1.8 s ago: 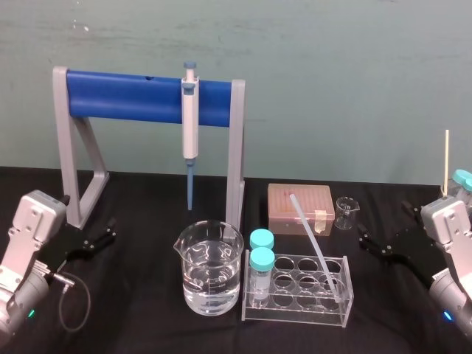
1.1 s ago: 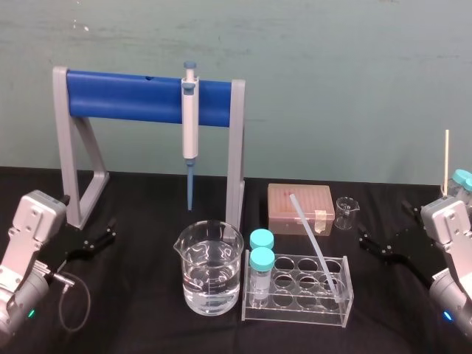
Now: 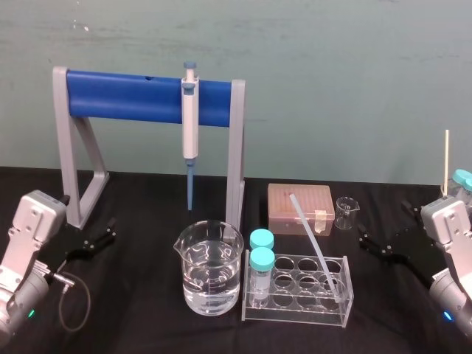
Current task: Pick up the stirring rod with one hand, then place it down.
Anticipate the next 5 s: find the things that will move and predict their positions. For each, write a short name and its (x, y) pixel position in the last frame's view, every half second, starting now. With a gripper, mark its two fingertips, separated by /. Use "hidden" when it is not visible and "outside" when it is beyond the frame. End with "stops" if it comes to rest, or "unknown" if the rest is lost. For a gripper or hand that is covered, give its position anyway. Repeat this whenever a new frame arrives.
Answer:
robot's right gripper: (360, 223)/(401, 203) (360, 223)/(401, 203) (347, 209)/(389, 185) (312, 208)/(353, 176) (285, 214)/(319, 182) (282, 219)/(313, 190) (282, 221)/(312, 193) (282, 221)/(312, 193) (285, 217)/(307, 197) (294, 211)/(302, 204) (298, 209)/(301, 207)

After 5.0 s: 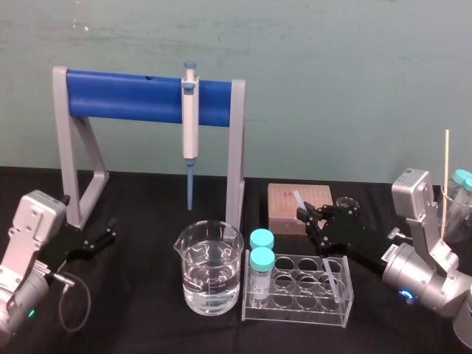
white plastic stirring rod: (320, 246) (322, 232) (332, 207) (343, 182) (348, 177) (350, 181) stops
robot's right gripper: (298, 209)/(301, 207) (303, 195)/(306, 192) (317, 153)/(321, 150) (335, 132)/(339, 129) (345, 141)/(349, 138) stops

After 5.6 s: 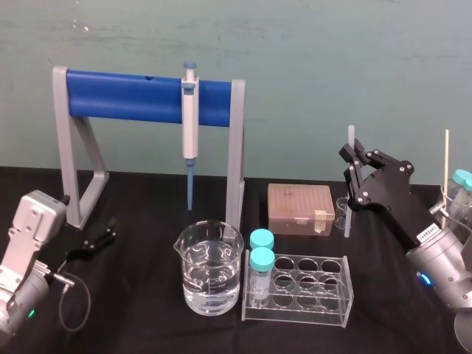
white plastic stirring rod: (350, 181) (350, 181) (349, 182) (340, 192) (333, 202) (332, 208) (330, 213) (327, 222) (323, 232) (321, 239) (318, 244)
robot's right gripper: (345, 144)/(349, 142) (345, 144)/(349, 142) (343, 145)/(347, 142) (334, 155)/(338, 152) (325, 167)/(329, 164) (324, 172)/(327, 169) (321, 176)/(324, 174) (317, 185)/(320, 183) (310, 199)/(314, 196) (309, 201)/(312, 199) (306, 201)/(314, 195)

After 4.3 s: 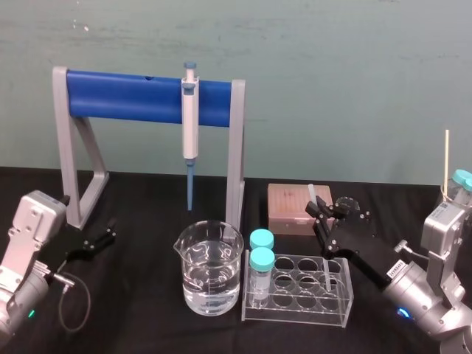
white plastic stirring rod: (322, 237) (319, 242) (317, 246) stops
robot's right gripper: (309, 202)/(312, 199) (309, 201)/(313, 198) (300, 204)/(317, 190) (292, 210)/(325, 185) (299, 196)/(336, 168) (355, 171)/(401, 158) (353, 193)/(396, 184) stops

